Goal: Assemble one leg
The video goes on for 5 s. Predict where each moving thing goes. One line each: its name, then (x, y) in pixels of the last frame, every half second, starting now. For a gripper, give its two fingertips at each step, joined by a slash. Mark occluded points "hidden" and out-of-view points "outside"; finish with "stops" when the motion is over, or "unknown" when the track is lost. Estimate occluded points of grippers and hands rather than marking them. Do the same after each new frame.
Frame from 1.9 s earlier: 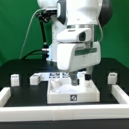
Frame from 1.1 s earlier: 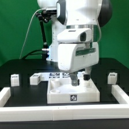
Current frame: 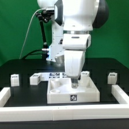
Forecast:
white square tabletop: (73, 90) (73, 90) (73, 90) (73, 90) (72, 91) (70, 92) (67, 92) (75, 94) (85, 95) (92, 96) (92, 97)
gripper: (75, 86)/(77, 80) (72, 82)/(74, 76) (70, 80)/(72, 74) (68, 84)/(70, 78) (73, 86)/(73, 81) (73, 84)/(73, 83) (73, 84)/(73, 83) (79, 85)/(79, 84) (90, 87)/(89, 87) (92, 88)/(92, 87) (93, 89)/(92, 86)

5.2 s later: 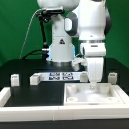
gripper: (93, 90)/(91, 86) (93, 91)/(91, 85) (93, 80)/(93, 76) (98, 75)/(100, 71) (97, 75)/(103, 71) (103, 74)/(118, 71) (103, 73)/(120, 72) (104, 73)/(121, 73) (101, 72)/(119, 72) (99, 71)/(116, 72) (100, 73)/(117, 75)

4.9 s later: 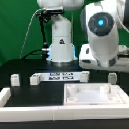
white table leg with tags: (112, 78) (112, 78) (112, 78) (111, 78) (111, 76) (110, 69) (107, 65) (109, 64) (110, 64) (110, 65) (110, 65)
gripper: (100, 72)/(117, 73) (103, 76)/(120, 77) (107, 76)/(117, 78) (108, 77)/(115, 77) (106, 70)/(114, 71) (105, 64)/(113, 64) (104, 65)/(112, 65) (102, 63)/(110, 63) (111, 64)/(120, 62) (104, 64)/(113, 63) (105, 65)/(113, 64)

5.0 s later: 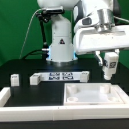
white square tabletop: (93, 97) (93, 97) (93, 97) (93, 97) (92, 97) (90, 97) (86, 97) stops
white table leg with tags: (110, 65) (118, 73) (118, 80) (118, 82) (117, 85) (112, 87) (107, 88) stops
gripper: (105, 65)/(113, 64) (113, 74)/(122, 73) (111, 79)/(120, 78) (112, 81)/(121, 80) (109, 86)/(118, 85) (106, 88)/(115, 88) (100, 90)/(110, 89) (95, 90)/(115, 88) (95, 85)/(116, 82) (95, 85)/(116, 82) (95, 85)/(116, 81)

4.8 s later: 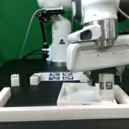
white square tabletop: (86, 97) (86, 97) (88, 97) (92, 98) (94, 98) stops
white table leg with tags: (107, 88) (106, 88) (108, 88) (112, 88) (115, 88) (116, 88) (116, 88) (116, 88) (116, 88) (115, 88) (114, 89)
gripper: (94, 86)/(115, 82) (99, 85)/(113, 82) (102, 84)/(112, 82) (108, 83)/(118, 83) (112, 82)/(119, 84) (111, 81)/(123, 85) (107, 81)/outside (106, 85)/outside (107, 86)/(124, 83) (110, 85)/(120, 84) (109, 85)/(119, 85)

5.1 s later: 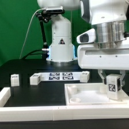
gripper: (109, 85)/(119, 86) (113, 84)/(118, 86) (112, 83)/(121, 88) (108, 83)/(128, 87) (107, 85)/outside (109, 86)/(125, 85) (111, 86)/(122, 85) (110, 85)/(120, 86) (111, 85)/(118, 87) (116, 84)/(118, 88) (115, 83)/(120, 89)

